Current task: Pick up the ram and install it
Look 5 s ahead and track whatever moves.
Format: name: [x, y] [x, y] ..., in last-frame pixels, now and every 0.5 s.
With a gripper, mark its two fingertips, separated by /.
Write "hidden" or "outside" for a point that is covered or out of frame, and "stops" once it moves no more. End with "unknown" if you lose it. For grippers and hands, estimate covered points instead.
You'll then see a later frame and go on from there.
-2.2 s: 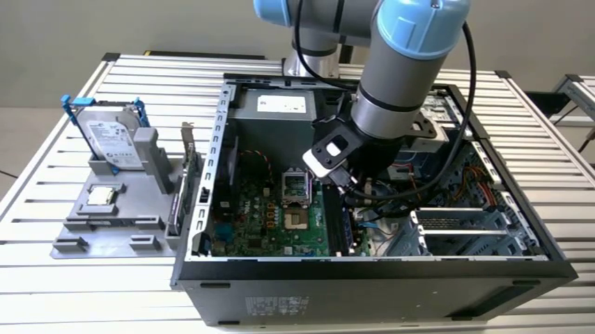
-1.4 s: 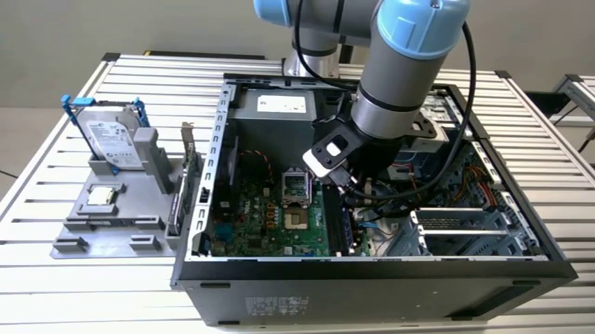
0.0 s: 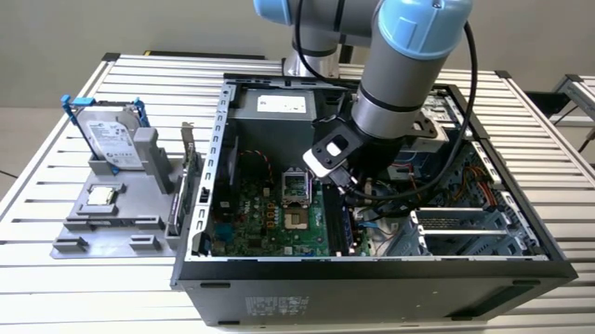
gripper: [347, 204]/[347, 204] [348, 201]/[348, 201] [350, 198]/[350, 198] [351, 194]/[351, 194] [352, 191]/[352, 191] [353, 188]/[353, 188] [354, 185]/[354, 185] [355, 182]/[355, 182] [357, 178]/[357, 178] [357, 176]/[357, 176] [359, 172]/[359, 172]

